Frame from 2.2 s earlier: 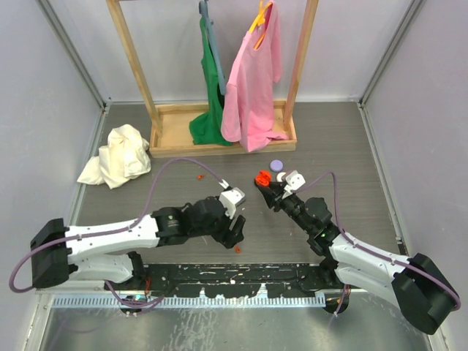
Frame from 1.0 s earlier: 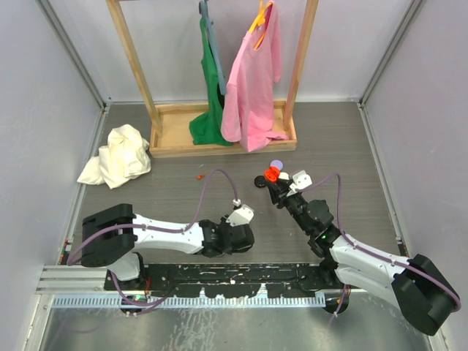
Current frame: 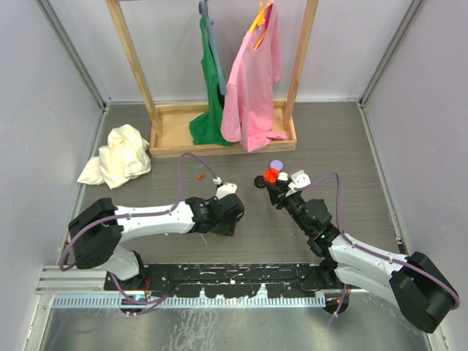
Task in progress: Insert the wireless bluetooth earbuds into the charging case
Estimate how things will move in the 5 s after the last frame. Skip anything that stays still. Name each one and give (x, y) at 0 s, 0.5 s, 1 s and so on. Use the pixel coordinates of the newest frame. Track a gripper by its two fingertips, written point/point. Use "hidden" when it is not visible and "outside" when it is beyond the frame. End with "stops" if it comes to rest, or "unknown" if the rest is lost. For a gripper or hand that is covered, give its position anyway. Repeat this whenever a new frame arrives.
orange charging case: (271, 175) (271, 176) (271, 176) (269, 177) (261, 181) (253, 186) (250, 188) (247, 190) stops
small orange earbud: hidden hidden hidden (227, 233) hidden hidden hidden (239, 187) (242, 189) stops
robot's left gripper: (220, 226)/(232, 229) (222, 231)/(230, 233) (222, 231)/(230, 232) (222, 228)/(228, 229) (220, 223)/(223, 224) (214, 195)/(218, 196) (220, 186)/(223, 189) (235, 184)/(238, 188) (244, 186)/(245, 190) (245, 187)/(246, 190) (245, 190)/(247, 194)
robot's right gripper: (266, 182)/(272, 179) (266, 183)/(272, 179) (266, 183)/(272, 180) (266, 183)/(272, 180) (258, 188)/(264, 184) (249, 193)/(254, 188) (244, 198)/(248, 192) stops

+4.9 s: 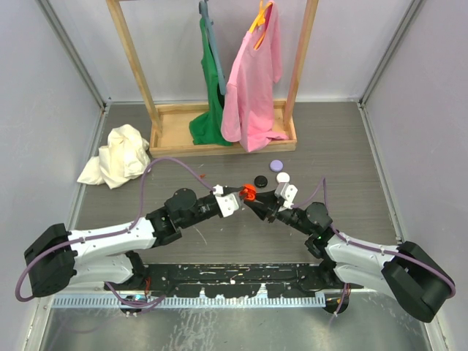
robot's left gripper: (246, 189)/(248, 193) (244, 191)/(247, 198) (240, 186)/(248, 204) (234, 177)/(247, 194) (226, 174)/(241, 189) (206, 171)/(224, 180) (189, 173)/(206, 174) (187, 172)/(204, 172) (188, 173)/(203, 174) (191, 174)/(202, 175) (194, 172)/(202, 172)

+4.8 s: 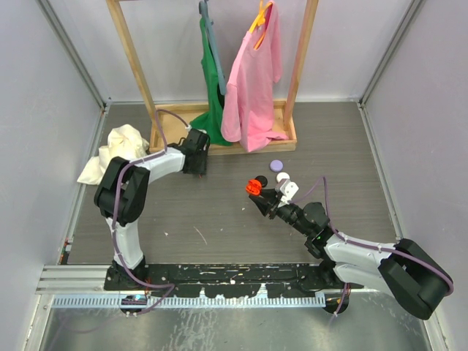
small orange earbud: (200, 176) (200, 175) (200, 182) (208, 188) (223, 187) (239, 187) hidden hidden hidden hidden (250, 195)
robot's left gripper: (194, 172)/(202, 173) (197, 171)/(203, 172) (199, 176)/(202, 176) (203, 185)/(206, 185) (219, 178)/(222, 180) (239, 184)/(241, 187) (250, 190)/(252, 193) (251, 188)/(253, 192) (250, 187)/(252, 190) (250, 190)/(252, 193) (243, 185)/(251, 199)

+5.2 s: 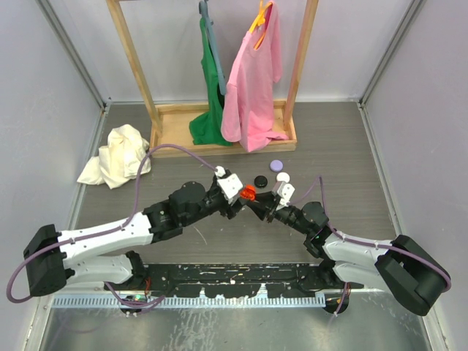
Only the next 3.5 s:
orange charging case: (248, 192) (244, 198) (243, 201) (241, 204) (250, 200) (261, 194) (273, 188) (273, 188)
robot's left gripper: (238, 181)/(249, 198) (227, 180)/(239, 191) (241, 193)/(248, 200) (244, 193)/(247, 199) (218, 181)/(229, 189) (163, 195)/(188, 196) (153, 201)/(178, 197) (141, 205)/(166, 201)
robot's right gripper: (245, 200)/(249, 195) (242, 206)/(244, 199) (240, 209)/(242, 202) (239, 209)/(242, 202) (240, 201)/(243, 196) (266, 198)/(271, 197) (266, 190)/(278, 193) (281, 185)/(302, 190)

